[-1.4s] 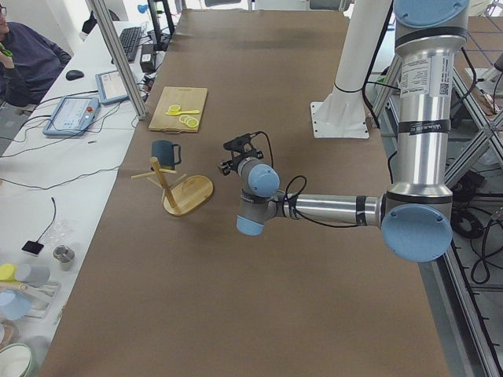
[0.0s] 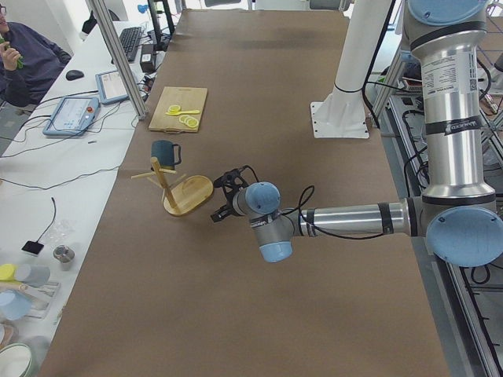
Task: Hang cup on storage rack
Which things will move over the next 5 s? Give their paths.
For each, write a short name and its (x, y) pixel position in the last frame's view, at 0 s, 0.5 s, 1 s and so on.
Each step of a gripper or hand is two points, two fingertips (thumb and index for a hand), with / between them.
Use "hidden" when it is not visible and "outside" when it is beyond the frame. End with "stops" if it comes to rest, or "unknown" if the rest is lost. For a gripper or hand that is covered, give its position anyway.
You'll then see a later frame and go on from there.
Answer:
green-handled tool: (10, 52) (10, 53) (8, 55) (6, 57) (6, 57) (7, 56) (7, 59) (6, 64) (6, 69) (6, 63) (7, 58)
human hand: (9, 46)/(17, 53) (7, 44)/(15, 51) (5, 45)/(13, 51) (3, 46)/(12, 52) (4, 44)/(15, 51) (4, 43)/(15, 50) (5, 46)/(15, 52) (5, 50)/(14, 56) (5, 55)/(14, 60) (4, 57)/(13, 57) (4, 60)/(12, 55)
robot's left gripper: (216, 213)/(237, 200) (206, 218)/(227, 204) (204, 238)/(224, 221) (203, 257)/(219, 234) (222, 276)/(231, 249) (232, 278)/(239, 250) (230, 274)/(238, 247) (222, 268)/(233, 242) (223, 272)/(234, 245) (231, 276)/(240, 249) (232, 278)/(241, 250)

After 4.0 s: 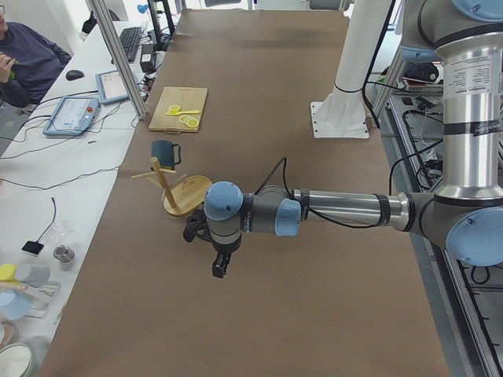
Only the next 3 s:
green-handled tool: (5, 69) (6, 64) (7, 58) stops
robot's left gripper: (223, 272)/(233, 245) (230, 276)/(240, 248) (232, 277)/(241, 250) (232, 278)/(241, 250) (232, 277)/(241, 249) (231, 276)/(241, 248) (230, 273)/(240, 246)

